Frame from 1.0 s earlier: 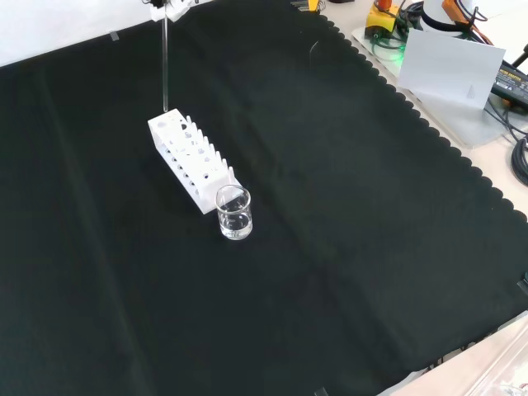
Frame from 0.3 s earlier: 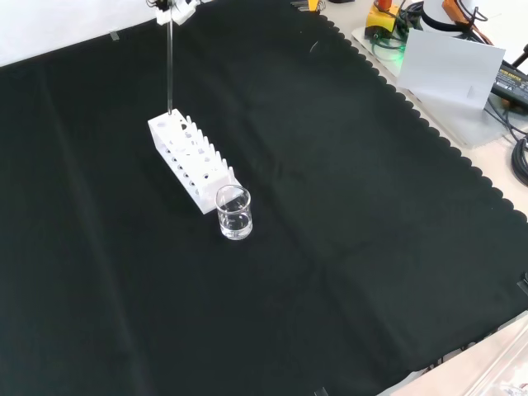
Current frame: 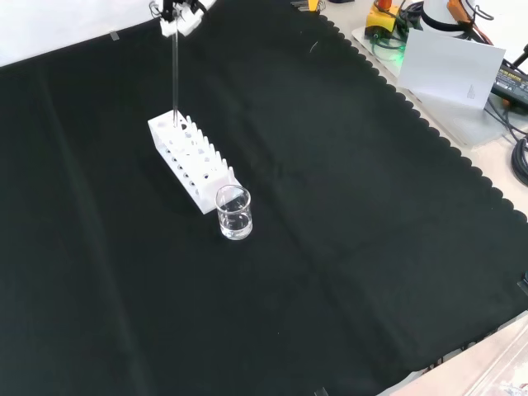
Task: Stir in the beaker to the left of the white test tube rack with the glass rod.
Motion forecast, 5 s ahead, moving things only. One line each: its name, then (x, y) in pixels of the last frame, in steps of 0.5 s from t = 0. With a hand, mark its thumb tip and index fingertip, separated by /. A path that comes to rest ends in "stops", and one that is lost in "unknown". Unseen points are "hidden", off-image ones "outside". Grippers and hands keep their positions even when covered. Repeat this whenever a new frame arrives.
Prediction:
glass rod: (175, 70) (192, 97) (213, 117) (226, 134) (233, 147) (229, 154) (225, 161) (224, 164) (240, 176) (229, 182) (223, 171)
robot hand: (183, 32)/(170, 32) (200, 55)/(188, 58) (222, 73)/(210, 78) (235, 91)/(223, 96) (243, 104)/(230, 110) (238, 112)/(225, 118) (231, 123)/(219, 129) (229, 126)/(217, 133) (245, 139)/(233, 146) (233, 149)/(222, 157) (228, 136)/(216, 143)

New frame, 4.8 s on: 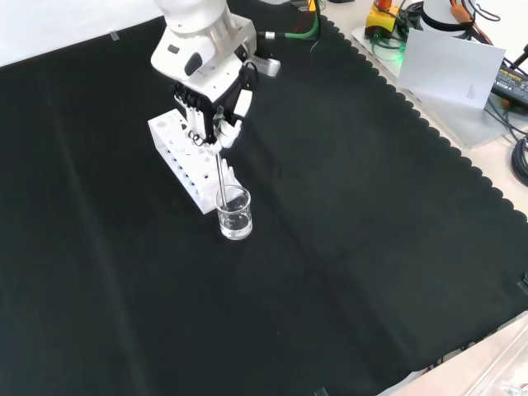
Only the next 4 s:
glass rod: (221, 177) (227, 163) (229, 176) (218, 177) (217, 169) (228, 172) (230, 182) (225, 180) (223, 172)
robot hand: (225, 144)/(214, 150) (233, 125)/(220, 131) (233, 139)/(222, 147) (221, 143)/(210, 150) (218, 133)/(208, 140) (230, 137)/(219, 144) (233, 149)/(222, 156) (229, 146)/(217, 153) (226, 135)/(214, 142)

